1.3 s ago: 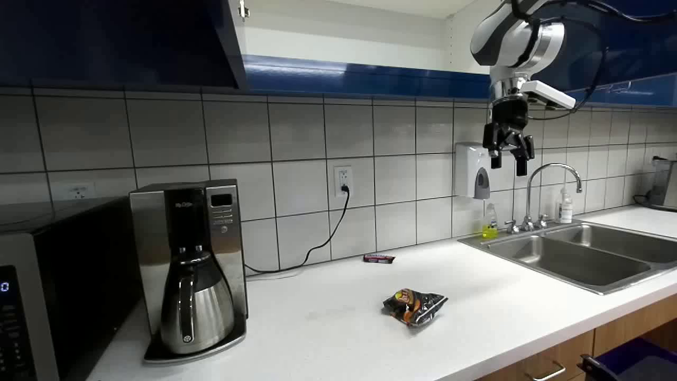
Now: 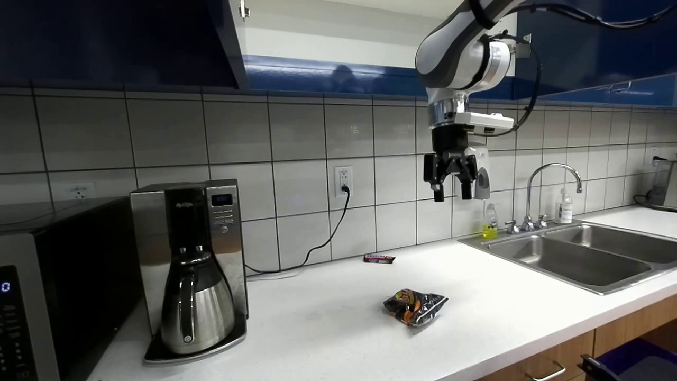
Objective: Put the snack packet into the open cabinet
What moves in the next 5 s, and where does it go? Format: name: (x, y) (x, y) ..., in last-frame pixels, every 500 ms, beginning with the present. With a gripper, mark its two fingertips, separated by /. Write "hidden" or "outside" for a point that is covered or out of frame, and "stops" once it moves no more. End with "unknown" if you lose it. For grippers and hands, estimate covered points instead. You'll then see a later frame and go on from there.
gripper: (465, 200)/(441, 202) (462, 211)/(439, 214) (454, 226)/(431, 231) (446, 244)/(423, 250) (445, 262)/(422, 269) (442, 274)/(420, 282) (434, 280)/(412, 289) (426, 285)/(405, 294) (419, 288)/(398, 297) stops

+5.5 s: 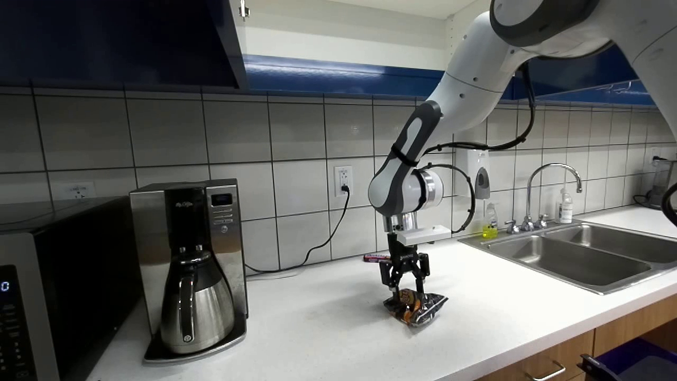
black and orange snack packet: (415, 307) (413, 305) (411, 304) (410, 298) (416, 284) (421, 279) (437, 280) (451, 263) (466, 224) (473, 170) (465, 125)
gripper: (419, 294)/(398, 301) (413, 300)/(407, 302) (408, 299)/(408, 299) (408, 293)/(408, 293) (414, 278)/(414, 278) (419, 272)/(418, 273) (433, 274)/(432, 275) (448, 260)/(447, 260) (463, 218)/(463, 218) (473, 169)/(473, 169) (457, 107)/(457, 107)

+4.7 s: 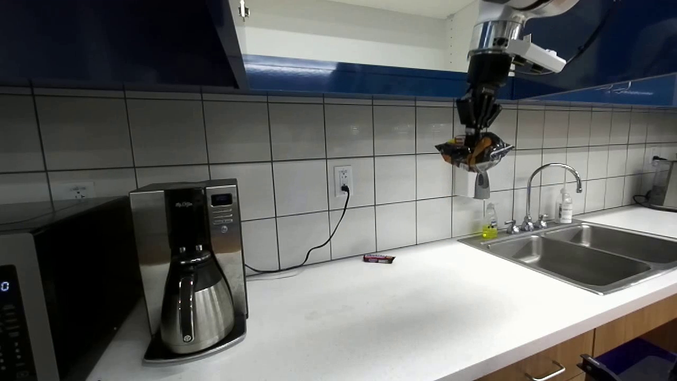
black and orange snack packet: (474, 151) (460, 111) (446, 71) (433, 34) (422, 33) (412, 33) (403, 44) (397, 51) (393, 57) (390, 60) (389, 61)
gripper: (470, 147)/(470, 147) (449, 89)/(449, 89) (437, 46)/(437, 46) (433, 29)/(433, 29) (425, 27)/(425, 27) (414, 27)/(413, 27) (405, 38)/(405, 38) (399, 45)/(399, 45) (394, 53)/(394, 53) (391, 56)/(390, 56) (400, 54)/(384, 50)

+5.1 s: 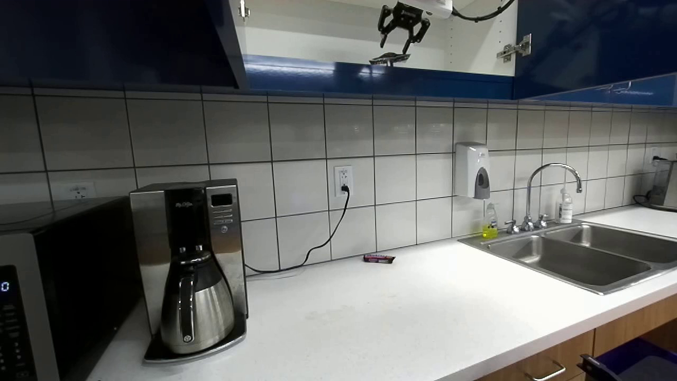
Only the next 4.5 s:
gripper: (403, 52)/(383, 47) (409, 49)/(383, 43) (408, 43)/(382, 35) (419, 38)/(392, 28) (440, 38)/(411, 29) (453, 57)/(425, 48) (467, 91)/(440, 86) (491, 122)/(467, 119) (484, 154)/(463, 153) (476, 175)/(456, 177)

